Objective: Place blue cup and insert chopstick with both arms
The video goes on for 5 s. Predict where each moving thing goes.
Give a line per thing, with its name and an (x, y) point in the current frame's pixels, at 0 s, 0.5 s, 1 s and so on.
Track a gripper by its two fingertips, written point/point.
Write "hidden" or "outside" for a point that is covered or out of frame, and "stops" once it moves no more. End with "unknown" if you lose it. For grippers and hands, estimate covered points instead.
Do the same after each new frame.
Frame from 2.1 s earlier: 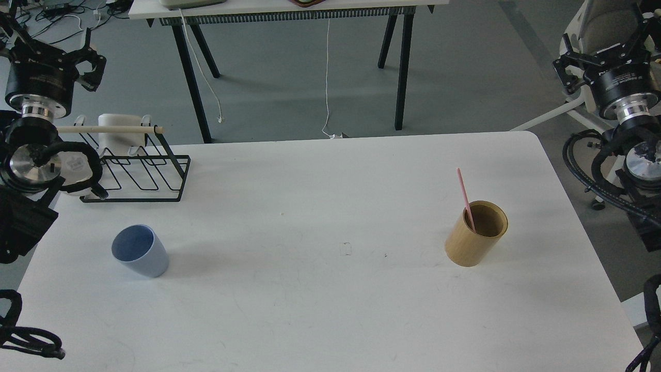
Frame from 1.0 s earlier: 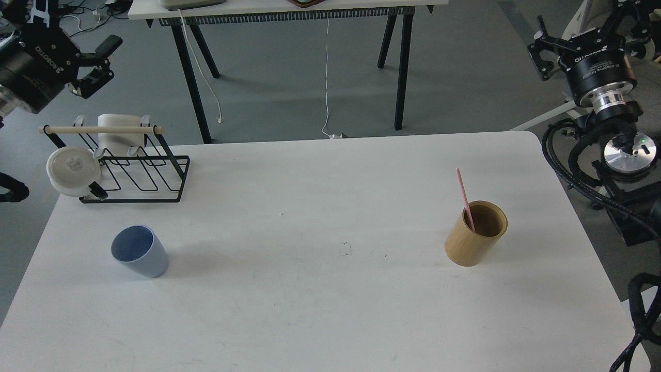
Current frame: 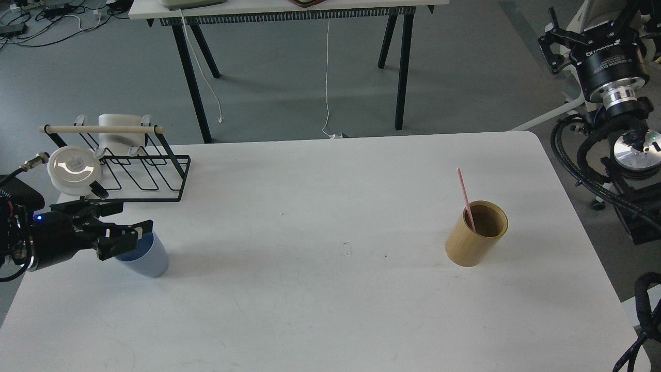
blue cup: (140, 251) (144, 254) (153, 254) (217, 225) (281, 195) (326, 220) (358, 242) (368, 250) stops
robot's left gripper: (147, 220)/(123, 205) (129, 231)/(121, 226) (127, 244)/(126, 244) (143, 202)/(141, 201) (265, 169)/(263, 168) (344, 204)/(343, 202) (367, 222)/(365, 218) (369, 235)/(356, 207) (380, 101)/(347, 94) outside outside/(208, 4)
robot's right gripper: outside/(555, 8) outside/(556, 10) outside/(558, 9) outside/(565, 4) outside outside outside outside outside outside (454, 90)/(481, 87)

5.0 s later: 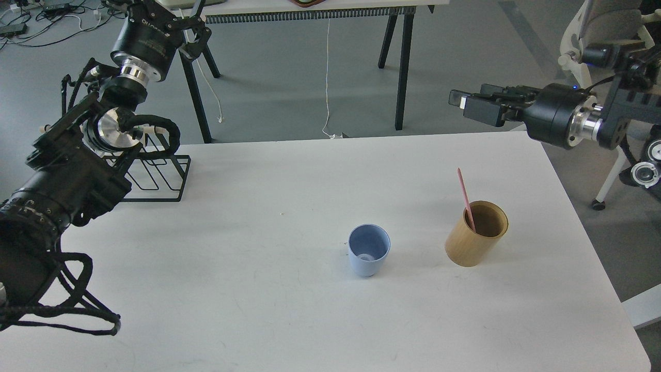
pink chopstick: (469, 210) (469, 209) (470, 209) (469, 209) (482, 197) (493, 163) (436, 175) (378, 199) (373, 208) (364, 216) (353, 222)
robot's left gripper: outside/(208, 4) outside/(204, 3) outside/(202, 2) outside/(201, 3) outside/(199, 4) outside/(195, 4) outside/(190, 3) outside/(182, 9) outside/(181, 10) outside/(182, 12) outside/(190, 13)
robot's right gripper: (453, 93)/(481, 88) (446, 179)/(469, 165) (453, 194)/(461, 189) (458, 192)/(460, 191) (461, 188)/(461, 188) (488, 148)/(488, 147) (400, 103)/(400, 102) (372, 173)/(372, 173) (366, 186)/(368, 185) (365, 182)/(394, 165) outside/(478, 21)

